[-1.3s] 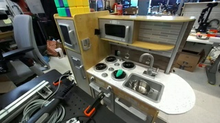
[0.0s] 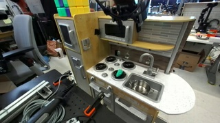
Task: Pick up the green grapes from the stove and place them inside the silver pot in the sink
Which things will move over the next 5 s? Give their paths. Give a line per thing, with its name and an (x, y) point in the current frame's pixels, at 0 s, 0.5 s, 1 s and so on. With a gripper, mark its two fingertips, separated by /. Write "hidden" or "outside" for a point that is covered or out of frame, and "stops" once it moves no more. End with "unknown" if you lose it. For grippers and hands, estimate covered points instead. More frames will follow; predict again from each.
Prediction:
green toy grapes: (119, 73) (119, 73) (119, 73) (119, 73) (119, 73) (119, 73) (119, 73) (122, 74) (125, 75) (139, 84) (140, 84)
gripper: (139, 32)/(123, 31) (142, 40)/(128, 39) (138, 44)/(124, 42) (126, 60)/(114, 57) (125, 66)/(115, 65) (125, 67)/(115, 66) (124, 70)/(116, 68) (124, 75)/(119, 73) (128, 75)/(124, 74) (147, 89)/(143, 86) (145, 86)/(142, 83)

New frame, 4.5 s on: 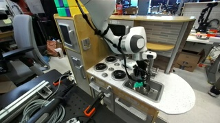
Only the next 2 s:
green toy grapes: (139, 84) (139, 84) (142, 81) (141, 85) (140, 89)
gripper: (147, 88)/(143, 85) (145, 87)/(142, 83) (148, 83)/(146, 80) (147, 85)/(144, 81) (146, 83)/(139, 78)

